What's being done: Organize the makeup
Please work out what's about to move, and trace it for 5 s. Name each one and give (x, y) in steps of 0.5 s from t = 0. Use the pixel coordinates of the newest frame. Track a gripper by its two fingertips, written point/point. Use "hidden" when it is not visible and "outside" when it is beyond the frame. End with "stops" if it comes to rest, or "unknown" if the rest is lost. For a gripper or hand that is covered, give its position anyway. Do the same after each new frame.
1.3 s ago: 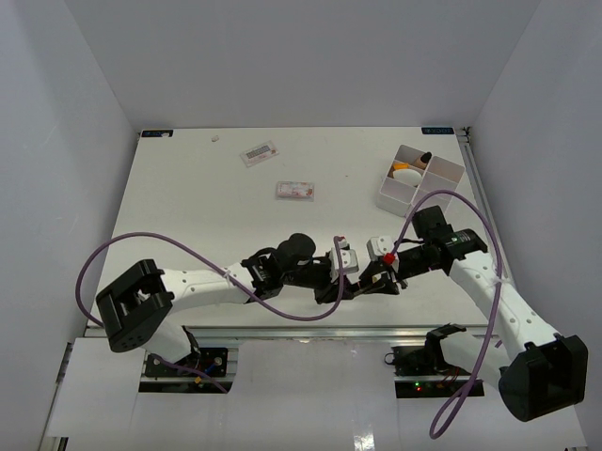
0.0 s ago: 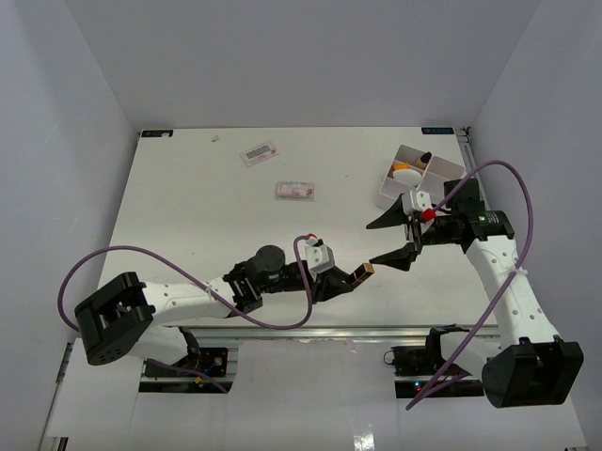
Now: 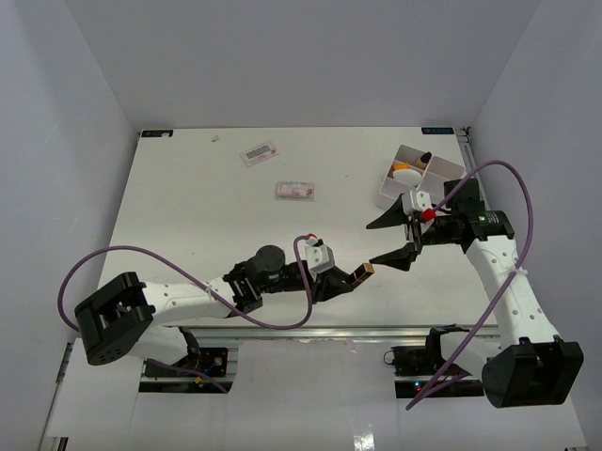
black and gold lipstick: (360, 274) (360, 271) (360, 267) (359, 264) (360, 263) (375, 246) (414, 197) (436, 177) (443, 180) (439, 186) (434, 192)
robot's left gripper: (352, 280)/(354, 288) (350, 277)/(352, 285) (349, 272)/(351, 280) (351, 269)/(354, 277) (352, 259)/(357, 278) (334, 237)/(349, 268) (285, 233)/(310, 254) (278, 241)/(304, 259) (279, 243)/(305, 261) (278, 248)/(305, 265) (262, 251)/(290, 258)
robot's right gripper: (368, 259)/(366, 227) (367, 266)/(363, 239) (368, 271)/(363, 241) (363, 264)/(360, 248) (361, 263)/(359, 254) (374, 250)/(374, 242) (415, 190)/(420, 184) (433, 172)/(439, 167) (440, 177)/(446, 173) (444, 183)/(450, 179) (439, 186)/(455, 174)

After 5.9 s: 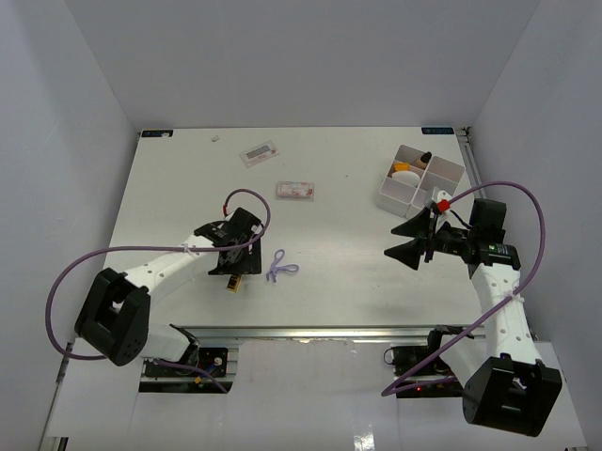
black and gold lipstick: (235, 277) (236, 277) (243, 276) (263, 264) (319, 252) (343, 248) (347, 231) (354, 226) (358, 224) (362, 221) (368, 217)
robot's left gripper: (223, 272)/(252, 271) (230, 276)/(247, 275) (237, 275)/(246, 275) (258, 255)/(266, 255) (327, 261)/(330, 264) (342, 243)/(347, 248) (345, 232)/(352, 237) (354, 219)/(360, 224) (356, 220)/(362, 226) (358, 217)/(365, 223) (351, 210)/(372, 228)
robot's right gripper: (384, 250)/(391, 230) (384, 250)/(392, 230) (385, 250)/(392, 230) (384, 252)/(389, 232) (370, 259)/(367, 225) (356, 218)/(366, 205) (356, 205)/(369, 200) (354, 214)/(367, 209) (358, 213)/(364, 211) stops

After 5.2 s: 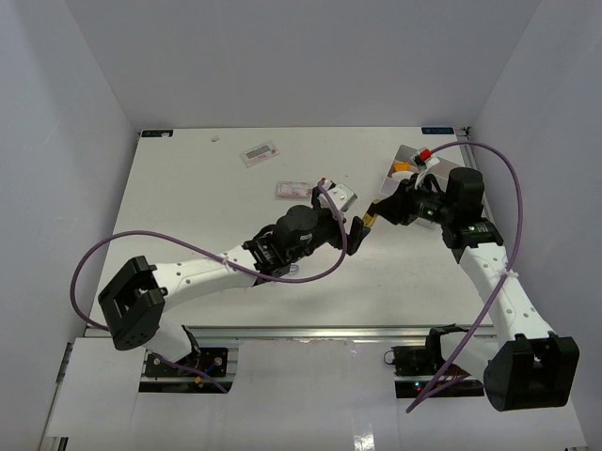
black and gold lipstick: (371, 215) (417, 190) (431, 186) (440, 188) (441, 193) (441, 193) (441, 193) (441, 193) (441, 193) (441, 193) hidden
purple eyelash curler: (280, 267) (280, 267) (280, 267) (280, 267) (280, 267) (280, 267) (280, 267) (280, 267) (284, 266) (302, 258) (324, 244)
robot's left gripper: (345, 207)/(370, 228) (293, 221)/(320, 241) (277, 235)/(304, 253) (277, 239)/(305, 255) (263, 256)/(291, 260) (268, 257)/(286, 261) (272, 258)/(284, 260) (272, 260)/(282, 262) (277, 260)/(280, 260) (303, 253)/(306, 253) (332, 242)/(334, 243)
robot's right gripper: (372, 206)/(376, 203) (420, 180)/(427, 177) (433, 173)/(441, 170) (426, 176)/(448, 171) (390, 211)/(407, 188) (379, 252)/(385, 226) (380, 254)/(386, 228) (380, 254)/(386, 227) (380, 254)/(386, 228) (377, 255)/(381, 231) (351, 246)/(358, 232)

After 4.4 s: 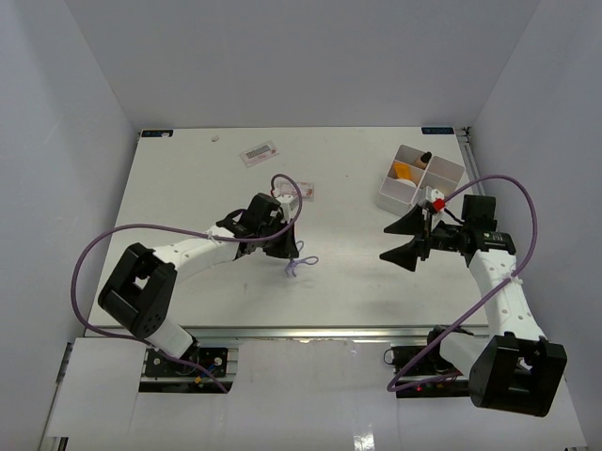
purple eyelash curler: (299, 260) (321, 246) (343, 231) (342, 226) (345, 222) (346, 222) (383, 208) (420, 194) (429, 196) (429, 199) (429, 204)
robot's left gripper: (296, 254)/(298, 255) (327, 248)/(329, 248) (339, 225)/(342, 226) (338, 219)/(341, 220) (343, 214)/(346, 215) (338, 209)/(355, 215) (322, 192)/(350, 202) (289, 231)/(315, 243) (279, 240)/(305, 251) (278, 243)/(304, 254) (275, 218)/(303, 221)
robot's right gripper: (379, 254)/(384, 230) (354, 255)/(357, 238) (349, 226)/(362, 219) (353, 224)/(360, 220) (353, 224)/(356, 223) (355, 223)/(355, 223) (381, 219)/(382, 218) (427, 195)/(428, 195) (436, 197)/(436, 197) (433, 203)/(443, 194) (412, 209)/(427, 191)

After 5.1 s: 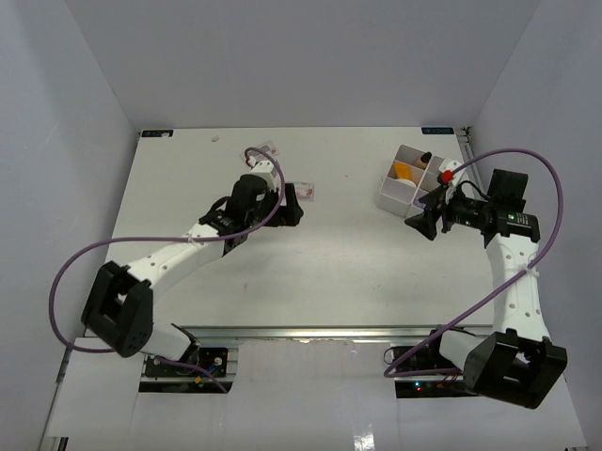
pink clear eyelash box: (295, 191) hidden (295, 191) (295, 191) (296, 191) (299, 191) (313, 204) (330, 224) (359, 243) (378, 243) (388, 240)
robot's left gripper: (275, 212)/(302, 213) (289, 187)/(314, 197) (295, 177)/(306, 201) (285, 178)/(291, 202) (290, 175)/(294, 198) (291, 182)/(295, 202) (291, 187)/(297, 201) (317, 219)/(324, 233) (347, 243)/(355, 261) (364, 242)/(373, 262) (372, 238)/(381, 258)
robot's right gripper: (405, 219)/(419, 199) (391, 244)/(401, 219) (392, 246)/(402, 219) (393, 245)/(402, 220) (394, 244)/(403, 220) (395, 243)/(405, 219) (396, 242)/(406, 219) (396, 242)/(405, 222) (396, 235)/(403, 230) (391, 235)/(396, 237) (389, 235)/(390, 236)

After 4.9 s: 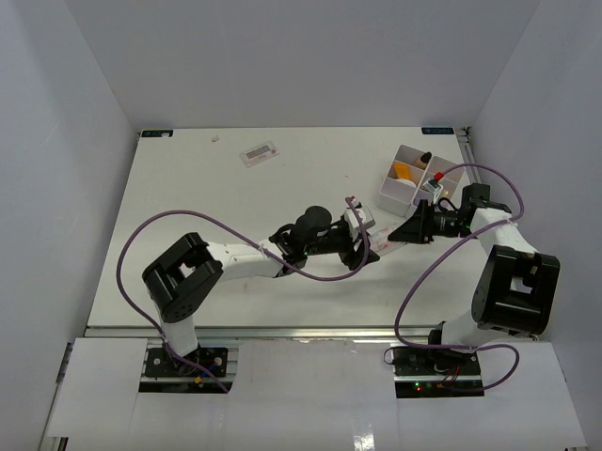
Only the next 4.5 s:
pink clear eyelash box: (388, 241) (391, 237) (401, 209) (409, 178) (404, 178) (402, 181) (399, 187) stops
robot's left gripper: (371, 238)/(380, 257) (373, 233)/(383, 255) (351, 211)/(369, 240) (299, 237)/(320, 259) (285, 249)/(307, 268) (283, 249)/(305, 267) (279, 227)/(305, 237) (264, 181)/(289, 184) (258, 153)/(279, 165) (238, 144)/(257, 158)
robot's right gripper: (388, 236)/(391, 237) (390, 233)/(391, 233) (401, 211)/(402, 211) (418, 171)/(420, 170) (408, 171)/(410, 169) (408, 174)/(409, 172) (404, 182)/(415, 170) (384, 219)/(394, 199) (381, 237)/(387, 214) (381, 236)/(387, 213)

